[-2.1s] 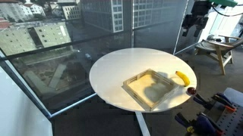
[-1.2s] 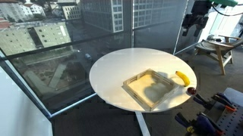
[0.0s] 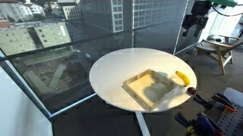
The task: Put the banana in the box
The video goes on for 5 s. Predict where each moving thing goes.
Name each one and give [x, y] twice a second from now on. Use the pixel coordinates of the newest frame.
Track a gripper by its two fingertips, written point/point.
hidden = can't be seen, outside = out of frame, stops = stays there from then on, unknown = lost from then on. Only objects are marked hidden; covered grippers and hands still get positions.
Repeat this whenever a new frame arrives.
gripper: [195, 37]/[185, 37] [196, 36]/[185, 37] [197, 35]/[186, 35] [194, 35]/[183, 36] [192, 38]/[181, 39] [190, 38]/[179, 39] [190, 39]/[179, 41] [189, 41]/[178, 43] [189, 44]/[178, 45] [188, 48]/[178, 49] [189, 50]/[178, 52]

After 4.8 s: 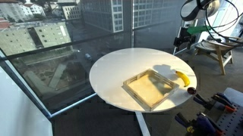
gripper: [188, 50]/[178, 51] [189, 51]/[178, 52] [189, 51]/[178, 52] [189, 51]/[178, 53] [189, 52]/[178, 53] [189, 52]/[178, 54] [189, 54]/[177, 56] [189, 57]/[178, 58] [189, 59]/[178, 60] [189, 61]/[178, 63] [190, 64]/[179, 65]

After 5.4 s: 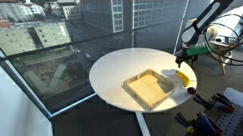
gripper: [190, 66]/[179, 68] [190, 68]/[179, 70] [190, 70]/[179, 72] [190, 71]/[179, 73] [190, 73]/[180, 75] [193, 74]/[182, 75] [194, 74]/[183, 76] [194, 75]/[183, 77] [193, 76]/[183, 77] [193, 77]/[183, 78] [190, 78]/[186, 79]

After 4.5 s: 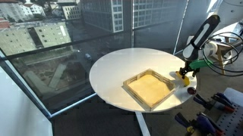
yellow banana: [183, 78] [186, 78] [185, 78] [184, 76] [183, 74] [184, 72] [184, 70] [185, 68] [186, 66] [186, 64] [185, 62]
gripper: [193, 77]/[183, 79] [190, 78]/[186, 79] [189, 78]/[185, 79] [188, 76]/[184, 77] [187, 74]/[183, 75] [188, 72]/[183, 73] [188, 70]/[184, 71] [188, 68]/[184, 69] [189, 66]/[185, 67] [190, 64]/[186, 65] [189, 63]/[185, 64]

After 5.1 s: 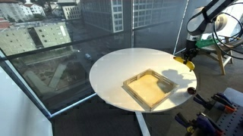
yellow banana: [185, 62] [183, 61] [179, 60] [176, 60] [173, 60] [170, 60] [168, 60] [166, 61] [163, 62] [160, 62] [159, 64]
gripper: [189, 63]/[185, 64] [187, 61]/[183, 62] [183, 61]/[179, 62] [179, 60]/[176, 61] [177, 60]/[174, 61] [173, 59]/[170, 61] [172, 60]/[169, 62] [169, 60]/[167, 62] [167, 61]/[164, 63] [163, 62]/[161, 63] [161, 62]/[158, 64]

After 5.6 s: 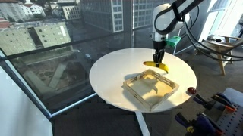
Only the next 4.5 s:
yellow banana: [157, 66] [157, 67] [157, 67] [156, 69] [157, 71] [156, 73] [156, 75] [156, 76] [156, 78] [157, 79]
gripper: [160, 64]/[158, 66] [160, 65]/[157, 67] [160, 65]/[158, 68] [160, 67]/[158, 69] [160, 69]/[158, 71] [159, 71]/[157, 74] [159, 73]/[156, 75] [158, 75]/[155, 77] [157, 76]/[155, 78] [158, 73]/[153, 78]

